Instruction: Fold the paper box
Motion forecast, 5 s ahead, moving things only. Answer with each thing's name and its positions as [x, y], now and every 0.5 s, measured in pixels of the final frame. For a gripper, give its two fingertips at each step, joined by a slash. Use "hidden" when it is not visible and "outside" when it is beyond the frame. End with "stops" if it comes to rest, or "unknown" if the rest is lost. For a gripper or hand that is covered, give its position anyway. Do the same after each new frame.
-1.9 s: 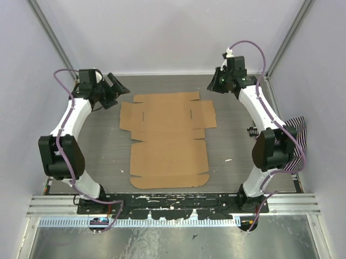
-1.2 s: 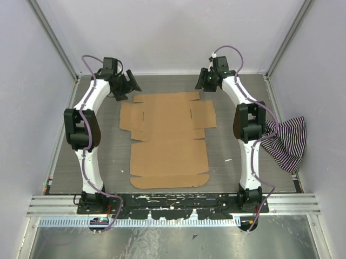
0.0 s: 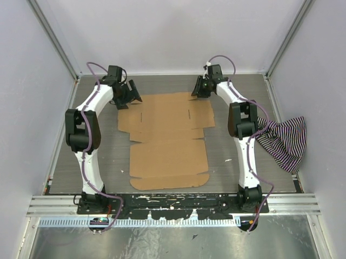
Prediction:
brown cardboard box: [167, 140] [164, 146] [166, 153] [167, 154] [169, 153] [172, 152] stops
robot's left gripper: [128, 107]/[141, 101] [128, 108]/[140, 102] [131, 108]/[143, 103] [133, 109]/[145, 106] [139, 107]/[149, 104] [141, 108]/[148, 105] [148, 106]/[155, 104] [153, 106]/[160, 104] [155, 108]/[162, 106] [155, 109]/[162, 107] [148, 110]/[158, 107]
robot's right gripper: [191, 95]/[196, 96] [194, 102]/[195, 102] [200, 108]/[200, 108] [201, 108]/[201, 108] [200, 105]/[200, 105] [199, 104]/[199, 104] [195, 105]/[196, 105] [188, 105]/[192, 105] [184, 107]/[188, 106] [181, 108]/[187, 107] [184, 108]/[191, 107]

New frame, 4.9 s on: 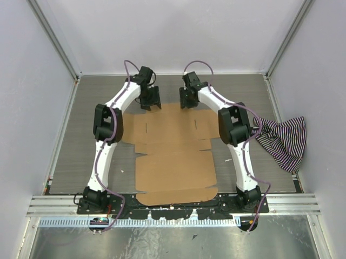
robot's left gripper: [150, 110]/[159, 107] [124, 119]/[137, 114] [124, 138]/[136, 133] [123, 137]/[135, 132] [131, 153]/[142, 148] [136, 152]/[146, 147] [139, 149]/[150, 144] [143, 149]/[154, 145] [149, 148]/[159, 144] [150, 146]/[160, 142] [143, 111]/[155, 108]
robot's right gripper: [183, 108]/[189, 107] [215, 106]/[231, 112] [213, 131]/[229, 137] [211, 128]/[226, 134] [201, 142]/[217, 146] [196, 140]/[211, 143] [193, 142]/[207, 144] [186, 141]/[200, 143] [177, 146]/[192, 146] [175, 144]/[190, 145] [189, 127]/[205, 128]

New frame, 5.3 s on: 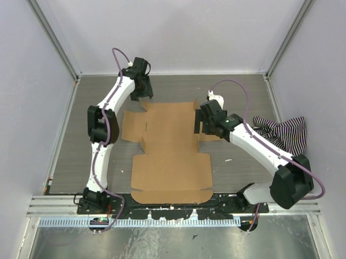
brown cardboard box: [171, 152] [172, 152] [172, 149] [174, 145] [175, 143] [174, 141] [174, 141] [173, 143] [179, 137] [178, 138] [177, 141]
robot's left gripper: [139, 100]/[150, 98] [146, 104]/[146, 104] [142, 98]/[142, 98] [144, 101]/[144, 101] [146, 100]/[146, 100] [146, 98]/[147, 99] [136, 87]/[143, 88] [140, 100]/[145, 101] [141, 102]/[146, 102] [148, 105]/[148, 105] [147, 107]/[147, 107]
robot's right gripper: [198, 129]/[215, 130] [203, 129]/[221, 130] [207, 121]/[225, 123] [205, 100]/[222, 101] [205, 102]/[216, 102] [210, 103]/[210, 103] [208, 101]/[208, 101] [202, 100]/[202, 100] [206, 93]/[206, 93] [206, 102]/[206, 102] [205, 105]/[205, 105]

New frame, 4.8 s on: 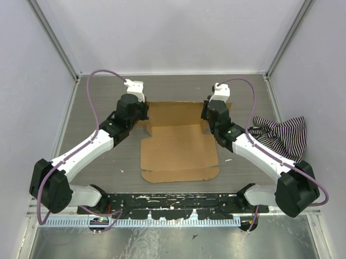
brown cardboard box: [178, 140] [175, 142] [171, 145] [169, 144] [167, 142] [167, 142] [168, 143] [168, 142] [168, 142] [168, 140] [170, 139]
robot's left gripper: [147, 106]/[147, 106] [146, 107]/[146, 107] [145, 112]/[145, 112] [140, 114]/[140, 114] [136, 114]/[136, 114] [136, 115]/[136, 115] [136, 115]/[136, 115] [137, 115]/[137, 115] stops
robot's right gripper: [205, 105]/[206, 105] [204, 106]/[206, 106] [203, 117]/[213, 116] [226, 118]/[236, 121] [232, 114]/[241, 116] [217, 114]/[223, 115] [208, 114]/[213, 113] [196, 122]/[201, 120] [191, 121]/[196, 119] [189, 117]/[194, 115] [187, 119]/[196, 115]

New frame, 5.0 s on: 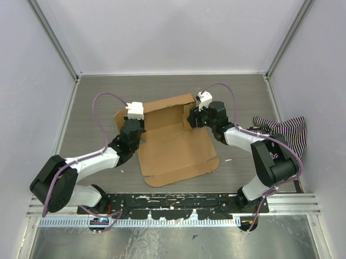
brown cardboard box: [170, 139] [169, 137] [169, 134] [170, 132] [174, 137] [175, 139] [177, 139] stops
robot's left gripper: [139, 115]/[139, 115] [138, 114]/[138, 114] [136, 114]/[138, 114] [125, 106]/[138, 105] [99, 83]/[113, 77] [117, 113]/[125, 108] [130, 117]/[135, 114] [137, 117]/[143, 117] [144, 121]/[150, 121] [116, 110]/[125, 108] [110, 103]/[116, 99]
robot's right gripper: [187, 119]/[196, 115] [191, 112]/[192, 112] [192, 113]/[193, 113] [198, 113]/[199, 113] [203, 119]/[204, 119] stops

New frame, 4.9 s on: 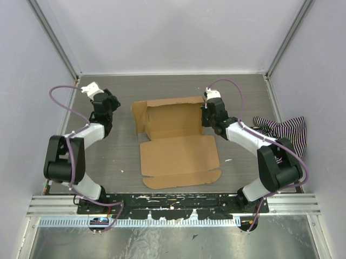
brown cardboard box: [177, 141] [176, 142] [178, 144] [179, 144] [178, 143] [175, 143] [172, 145] [170, 147] [167, 147] [166, 144] [166, 141]
robot's left gripper: [108, 101]/[115, 97] [132, 117]/[135, 114] [139, 116]/[142, 115] [143, 120]/[147, 119] [146, 122]/[151, 122] [145, 120]/[150, 120] [139, 121]/[149, 121] [140, 118]/[140, 118] [135, 126]/[142, 125] [124, 124]/[135, 123] [114, 124]/[125, 122]
robot's right gripper: [202, 119]/[203, 119] [202, 120]/[202, 119] [201, 119]/[202, 119] [201, 119]/[202, 119] [201, 119]/[202, 119] [199, 120]/[200, 120] [196, 121]/[197, 121] [195, 123]/[196, 123] [194, 125]/[194, 125] [192, 124]/[195, 125] [190, 112]/[206, 113]

